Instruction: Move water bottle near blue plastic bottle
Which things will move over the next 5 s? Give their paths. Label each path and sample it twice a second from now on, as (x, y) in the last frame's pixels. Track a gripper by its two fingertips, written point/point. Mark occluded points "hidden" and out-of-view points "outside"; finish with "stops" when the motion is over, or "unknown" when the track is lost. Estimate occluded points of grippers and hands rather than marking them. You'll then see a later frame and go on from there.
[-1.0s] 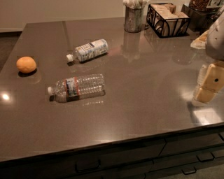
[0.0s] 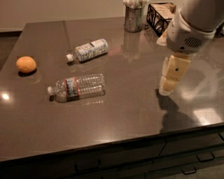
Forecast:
clear water bottle with red-edged label: (78, 87) (78, 87) (78, 87) (78, 87) (78, 87) (78, 87) (82, 81) (88, 71) (93, 62) (96, 61) (98, 60)
robot gripper: (165, 93)/(162, 81) (137, 89)/(135, 77) (117, 90)/(115, 78) (103, 95)/(101, 81) (98, 99)/(96, 84) (93, 96)/(92, 85) (95, 88)/(95, 79) (100, 78)/(100, 69) (105, 69)/(105, 61) (107, 68)/(107, 60) (109, 67)/(109, 59)

